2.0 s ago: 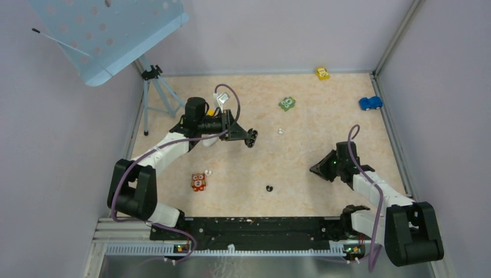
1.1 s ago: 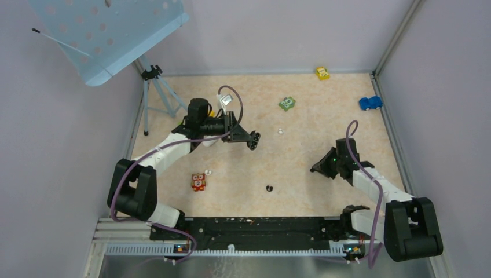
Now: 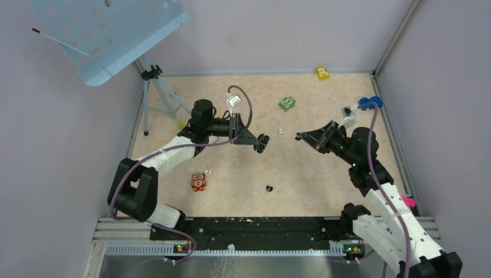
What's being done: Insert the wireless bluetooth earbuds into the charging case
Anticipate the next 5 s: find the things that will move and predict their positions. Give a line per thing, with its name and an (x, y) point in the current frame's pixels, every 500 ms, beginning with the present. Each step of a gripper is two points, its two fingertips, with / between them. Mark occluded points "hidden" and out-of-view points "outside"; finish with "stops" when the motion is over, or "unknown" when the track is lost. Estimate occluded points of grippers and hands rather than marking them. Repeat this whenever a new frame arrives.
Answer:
black earbud: (298, 137) (270, 135) (268, 131) (268, 132) (267, 133) (267, 134) stops
robot's right gripper: (300, 134)/(300, 134) (269, 132)/(270, 132) (271, 127)/(272, 127) (270, 129)/(270, 129) (269, 131)/(269, 131) (269, 132)/(270, 132) (266, 133)/(267, 133) (265, 134)/(269, 135) (268, 131)/(273, 132) (275, 135)/(275, 135) (269, 139)/(270, 140)

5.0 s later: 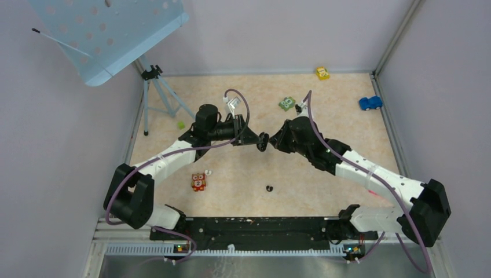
black charging case: (262, 141) (262, 141) (262, 141) (263, 139) (267, 145) (267, 150) (264, 149) (244, 137) stops
black earbud: (265, 137) (265, 137) (264, 137) (264, 136) (268, 142) (269, 147) (266, 146) (245, 134) stops
black earbud: (269, 188) (269, 188) (269, 188) (269, 188) (269, 188) (269, 188) (269, 188) (269, 188) (269, 188) (270, 186) (291, 177)
robot's left gripper: (261, 141)/(262, 140) (261, 141)/(262, 140) (261, 141)/(262, 140) (261, 139)/(263, 139) (265, 142)/(266, 142) (264, 149)/(264, 150) (262, 146)/(263, 146) (242, 136)/(244, 135) stops
robot's right gripper: (269, 139)/(270, 140) (268, 140)/(268, 140) (266, 138)/(266, 138) (273, 140)/(273, 140) (279, 139)/(281, 140) (303, 141)/(307, 143) (292, 152)/(298, 155) (274, 174)/(282, 175) (268, 188)/(276, 187) (270, 186)/(271, 186) (294, 171)/(296, 171)

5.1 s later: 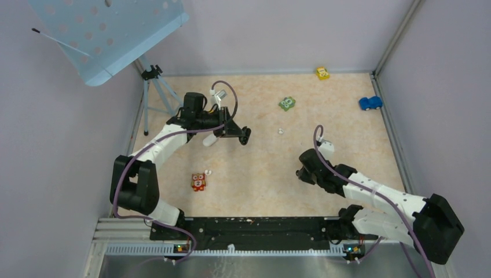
robot's right gripper: (300, 173)/(302, 173) (300, 175)/(304, 177) (292, 173)/(296, 173) (291, 179)/(295, 178) (292, 174)/(297, 173) (294, 172)/(300, 171) (299, 168)/(299, 168) (294, 164)/(295, 164) (298, 166)/(298, 166) (302, 175)/(306, 175) (301, 174)/(306, 174)

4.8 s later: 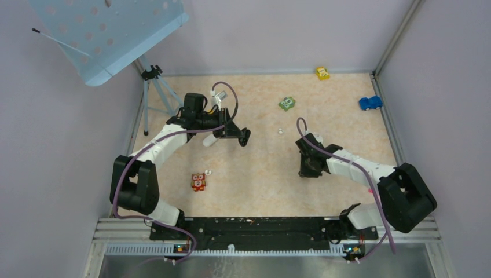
black earbud: (302, 174) (301, 172) (300, 172) (299, 171) (299, 171) (300, 170) (301, 170) (299, 171) (289, 176) stops
robot's right gripper: (302, 175)/(307, 175) (299, 172)/(304, 173) (288, 164)/(294, 166) (287, 167)/(293, 169) (292, 168)/(300, 168) (293, 167)/(300, 167) (295, 167)/(303, 167) (301, 170)/(302, 170) (288, 176)/(289, 176) stops

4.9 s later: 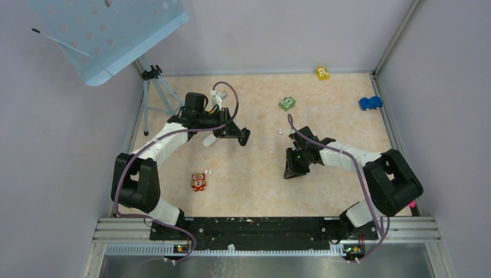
black charging case: (244, 137) (244, 137) (244, 137) (244, 137) (244, 137) (244, 137) (246, 137) (259, 137) (265, 132) (273, 124) (273, 125)
black earbud: (245, 134) (245, 134) (245, 134) (245, 134) (245, 134) (245, 134) (247, 134) (259, 134) (265, 129) (273, 120) (273, 122)
black earbud: (287, 176) (287, 177) (286, 177) (286, 177) (286, 177) (286, 177) (286, 169) (284, 145) (290, 136) stops
robot's left gripper: (242, 136)/(244, 135) (242, 136)/(244, 135) (242, 136)/(244, 135) (242, 136)/(244, 135) (242, 136)/(244, 135) (242, 136)/(244, 135) (244, 136)/(246, 136) (257, 136)/(258, 136) (262, 131)/(263, 132) (270, 122)/(270, 122) (270, 122)/(271, 123)
robot's right gripper: (284, 177)/(289, 177) (284, 175)/(288, 175) (285, 173)/(287, 173) (285, 173)/(287, 173) (285, 173)/(287, 173) (286, 173)/(287, 173) (286, 167)/(287, 167) (285, 142)/(285, 142) (292, 133)/(292, 133) stops

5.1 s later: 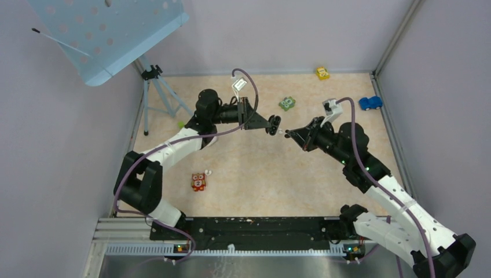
black charging case: (273, 125) (265, 140) (263, 148) (261, 153) (261, 154) (260, 157) (260, 158) stops
black earbud: (273, 122) (267, 137) (265, 146) hidden hidden (262, 154) (262, 156) stops
black earbud: (288, 134) (282, 151) (278, 154) hidden hidden hidden (261, 164) stops
robot's left gripper: (270, 124)/(271, 124) (264, 138)/(265, 138) (262, 146)/(263, 146) (261, 151)/(262, 150) (260, 153)/(261, 152) (258, 156)/(260, 155) stops
robot's right gripper: (289, 131)/(289, 131) (283, 149)/(284, 148) (279, 152)/(279, 152) (269, 161)/(269, 161) (265, 163)/(265, 162) (261, 163)/(261, 162) (259, 164)/(259, 164) stops

